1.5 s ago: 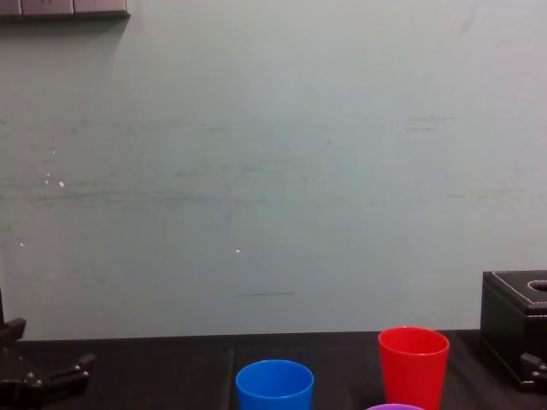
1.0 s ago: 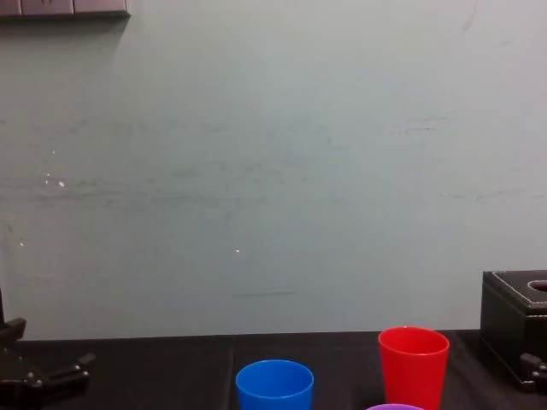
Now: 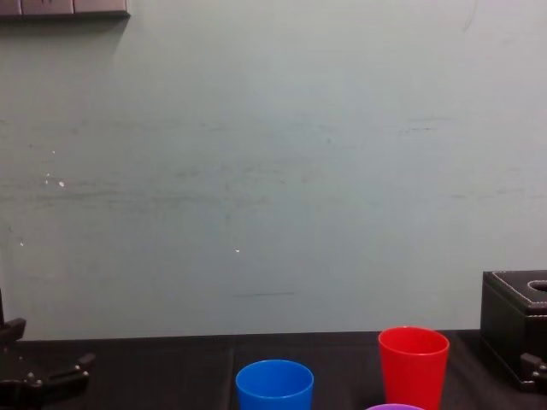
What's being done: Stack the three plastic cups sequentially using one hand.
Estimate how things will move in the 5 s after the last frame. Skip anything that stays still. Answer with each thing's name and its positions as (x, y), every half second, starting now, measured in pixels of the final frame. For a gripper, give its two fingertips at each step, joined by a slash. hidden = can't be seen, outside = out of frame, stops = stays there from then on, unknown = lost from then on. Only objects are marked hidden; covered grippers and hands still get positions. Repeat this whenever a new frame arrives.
purple plastic cup: (396, 408) (396, 408) (396, 408) (396, 408) (396, 408) (396, 408) (396, 408) (396, 408) (396, 408) (399, 408) (404, 399)
right gripper: (524, 363)/(545, 335) (528, 354)/(545, 326) (532, 345)/(545, 318) outside outside outside outside outside (356, 408)/(419, 408) (359, 408)/(420, 408) (364, 397)/(423, 396)

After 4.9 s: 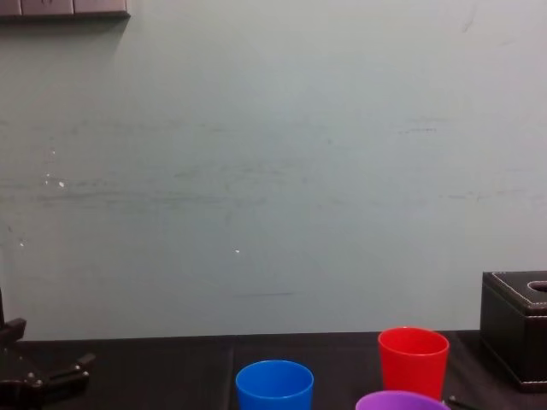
purple plastic cup: (402, 408) (413, 354) (424, 298) (425, 279) (420, 285) (417, 292) (416, 303) (414, 316) (412, 331) (413, 335) (414, 339)
right gripper: (362, 408)/(421, 408) (373, 344)/(429, 338) (383, 278)/(436, 266) (385, 256)/(436, 241) (382, 264)/(431, 249) (379, 272)/(427, 257) (378, 284)/(425, 267) (376, 297)/(423, 281) (374, 313)/(421, 296) (375, 317)/(422, 300) (377, 321)/(424, 304)

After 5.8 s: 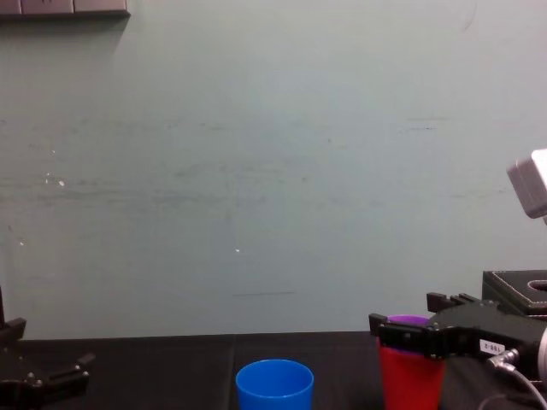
right gripper: (373, 324)/(430, 302) (377, 297)/(436, 274) (393, 326)/(453, 292) (372, 387)/(433, 357) (327, 408)/(389, 386) (284, 408)/(347, 384) (251, 408)/(315, 380) (236, 408)/(300, 375) (232, 408)/(295, 372) (235, 408)/(292, 373) (238, 407)/(288, 377)

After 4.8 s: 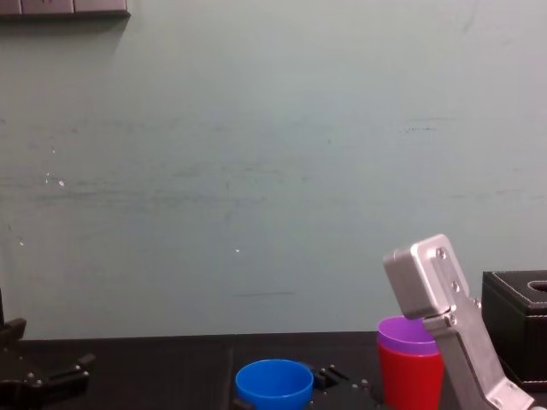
blue plastic cup: (274, 401) (276, 398) (308, 324) (373, 251) (418, 251) (428, 267) (423, 285) (418, 302) (417, 317) (416, 327) (417, 329)
right gripper: (237, 408)/(289, 377) (240, 405)/(285, 378) (275, 308)/(323, 290) (343, 233)/(391, 221) (388, 234)/(436, 220) (397, 250)/(447, 234) (393, 269)/(441, 253) (388, 288)/(436, 272) (388, 304)/(434, 286) (387, 314)/(433, 296) (387, 317)/(433, 298)

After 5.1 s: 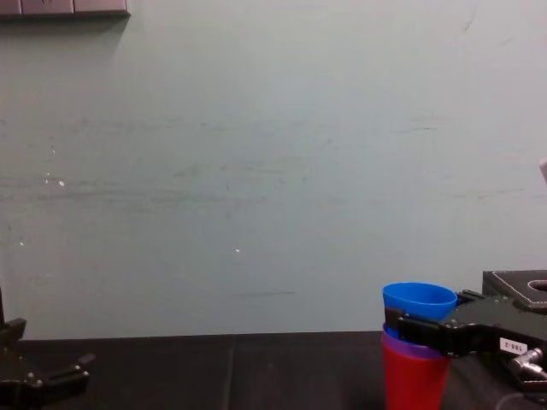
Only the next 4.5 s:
blue plastic cup: (417, 329) (411, 350) stops
right gripper: (387, 317)/(433, 298) (385, 317)/(441, 294) (401, 323)/(458, 298) (451, 370)/(510, 338) (480, 403)/(541, 372) (484, 408)/(545, 377) stops

